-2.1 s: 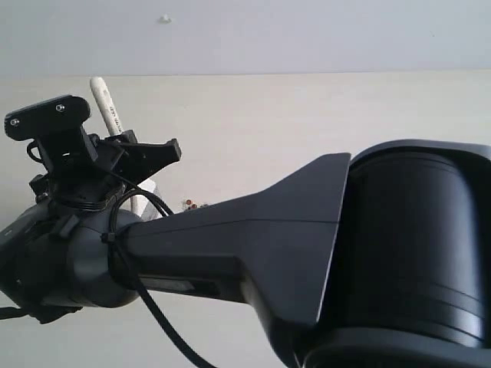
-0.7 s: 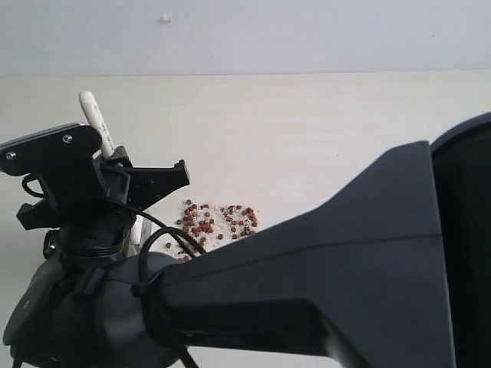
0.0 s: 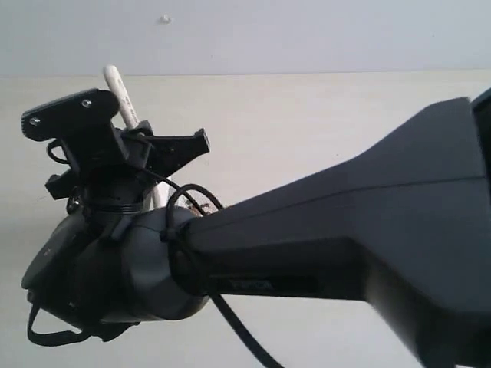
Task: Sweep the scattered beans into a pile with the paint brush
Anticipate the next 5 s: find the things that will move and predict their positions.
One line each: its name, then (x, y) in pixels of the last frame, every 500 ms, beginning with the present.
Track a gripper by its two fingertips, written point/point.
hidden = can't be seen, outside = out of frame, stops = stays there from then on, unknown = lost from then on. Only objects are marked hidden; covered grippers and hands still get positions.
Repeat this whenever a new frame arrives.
white paint brush: (155, 173) (146, 127) (181, 192) (216, 258) (282, 201) (327, 138) (324, 179) (265, 182) (218, 173) (246, 144) (261, 161)
brown beans with white grains: (226, 240) (226, 240) (226, 240) (226, 240) (226, 240) (226, 240) (226, 240) (226, 240) (218, 241) stops
robot's right gripper: (132, 127)/(142, 124) (48, 98)/(60, 86) (93, 280)/(97, 253) (177, 262)/(177, 246) (249, 167)/(254, 161) (310, 104)/(319, 101) (310, 140)/(319, 138) (252, 143)/(261, 141) (205, 134)/(214, 132) (242, 101)/(251, 98) (202, 127)/(209, 123)

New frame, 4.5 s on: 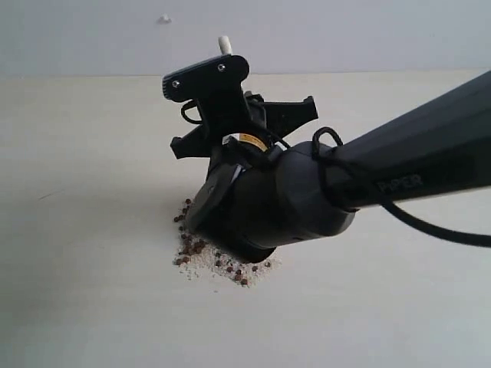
white paint brush: (246, 144) (261, 161) (276, 178) (292, 195) (229, 189) (226, 158) (247, 155) (246, 141) (239, 124) (232, 107) (281, 193)
brown beans with white grains: (218, 241) (216, 241) (215, 241) (213, 241) hidden (201, 241) stops
robot's right gripper: (242, 101)/(251, 98) (202, 127)/(209, 123) (179, 118)/(188, 114) (289, 160)/(298, 158) (228, 157)/(236, 156) (224, 127)/(234, 126) (232, 114)/(241, 112) (226, 138)/(234, 136) (205, 134)/(213, 131) (203, 71)/(212, 65) (287, 156)/(297, 153)

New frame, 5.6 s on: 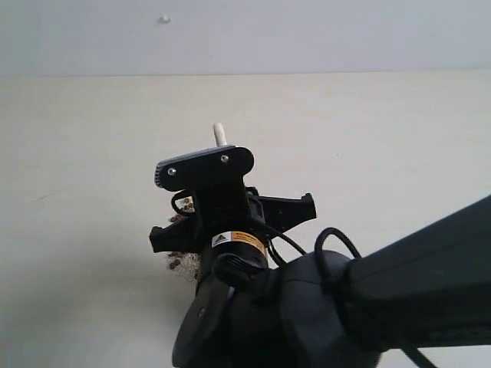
white paint brush: (242, 227) (193, 196) (144, 164) (119, 168) (129, 224) (152, 241) (170, 247) (164, 221) (162, 241) (192, 244) (196, 226)
robot's right gripper: (227, 190)/(237, 188) (195, 175)/(205, 174) (183, 109)/(195, 105) (47, 165)/(60, 151) (68, 216)/(79, 200) (106, 260)/(114, 249) (144, 219)/(151, 211) (130, 184)/(137, 178) (117, 205)/(125, 201) (156, 206)/(163, 203) (165, 193)/(172, 190)

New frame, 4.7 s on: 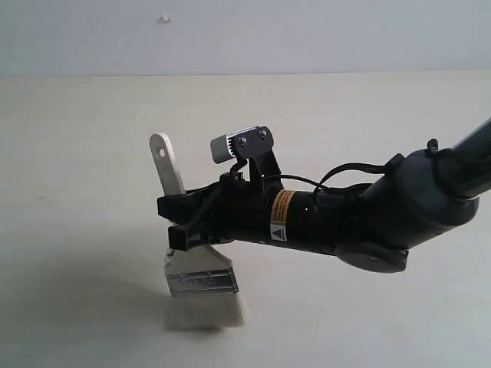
white paint brush: (195, 242) (197, 215) (173, 193) (173, 203) (172, 212) (180, 206) (182, 201) (203, 216) (212, 223) (204, 213) (214, 185)
robot's right gripper: (159, 206)/(166, 203) (164, 183)/(171, 180) (130, 157)/(138, 153) (128, 171)/(135, 168) (137, 175)/(144, 173) (146, 172)/(153, 170) (152, 162)/(159, 160) (130, 176)/(138, 172) (168, 208)/(174, 202) (159, 184)/(166, 180) (152, 160)/(159, 155)

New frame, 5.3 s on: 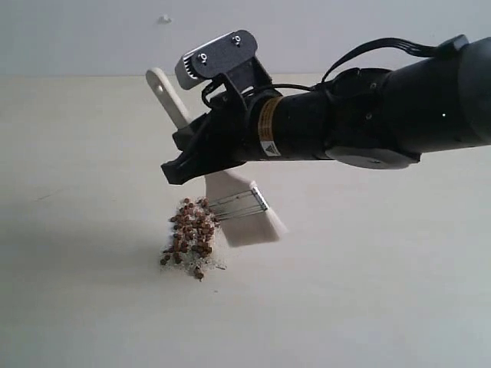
white paint brush: (220, 168) (223, 179) (226, 190) (229, 201) (218, 197) (206, 192) (216, 197) (225, 200) (215, 188) (227, 171) (213, 186)
robot's right gripper: (177, 141)/(185, 136) (189, 166)/(196, 162) (174, 163)/(181, 159) (190, 168)/(198, 165) (177, 173)/(184, 169) (164, 167)/(171, 163) (185, 132)/(193, 128) (184, 170)/(191, 166) (169, 147)/(177, 144) (188, 147)/(196, 143) (175, 149)/(182, 145)

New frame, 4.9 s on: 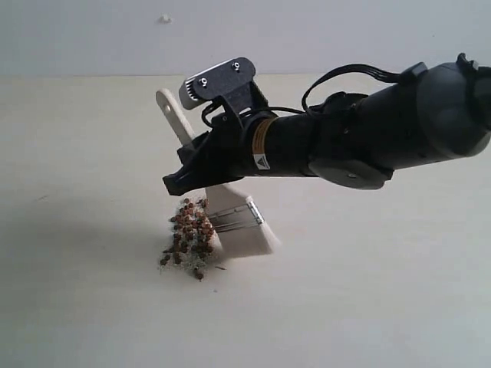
white paint brush: (219, 184) (188, 194) (157, 204) (150, 192) (158, 164) (175, 175) (197, 228) (178, 240) (170, 219) (180, 170) (187, 130)
robot's right gripper: (182, 155)/(189, 151) (121, 106)/(130, 102) (114, 160)/(123, 158) (148, 162)/(156, 160) (147, 132)/(156, 131) (148, 163)/(157, 159) (162, 190)/(170, 185) (134, 217)/(142, 211) (129, 194)/(137, 188) (124, 178)/(132, 171) (167, 50)/(178, 44)

